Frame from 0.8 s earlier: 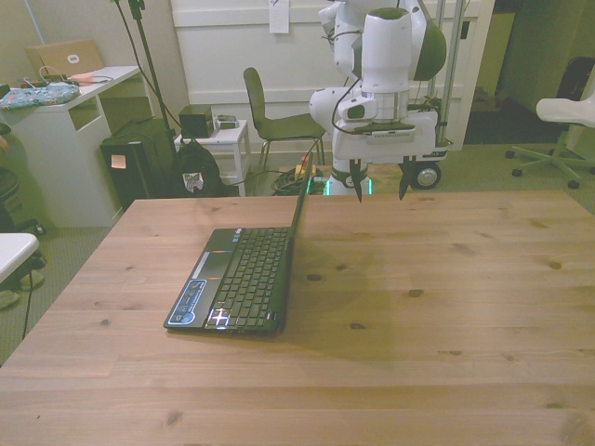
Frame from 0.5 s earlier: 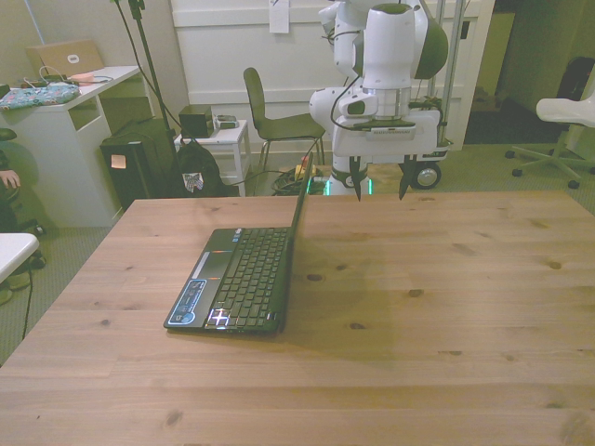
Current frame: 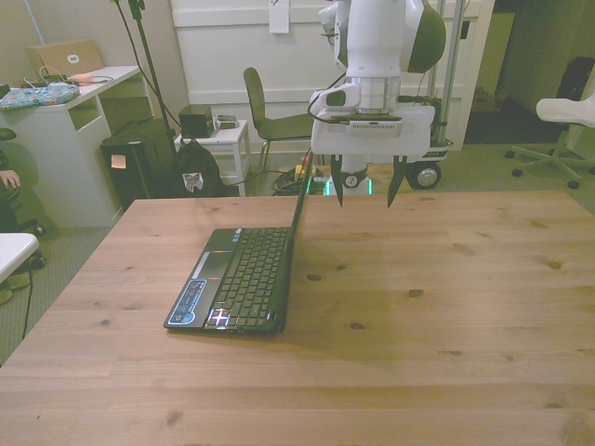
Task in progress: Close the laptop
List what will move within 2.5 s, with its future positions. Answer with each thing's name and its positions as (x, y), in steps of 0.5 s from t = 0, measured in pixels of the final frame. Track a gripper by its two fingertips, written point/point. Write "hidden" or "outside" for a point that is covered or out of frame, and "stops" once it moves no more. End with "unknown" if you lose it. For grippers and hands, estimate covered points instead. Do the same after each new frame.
robot gripper: (341, 207)/(389, 208) (338, 218)/(386, 218) (335, 225)/(379, 225) (332, 217)/(353, 217) (300, 203)/(308, 203) (250, 207)/(254, 208)

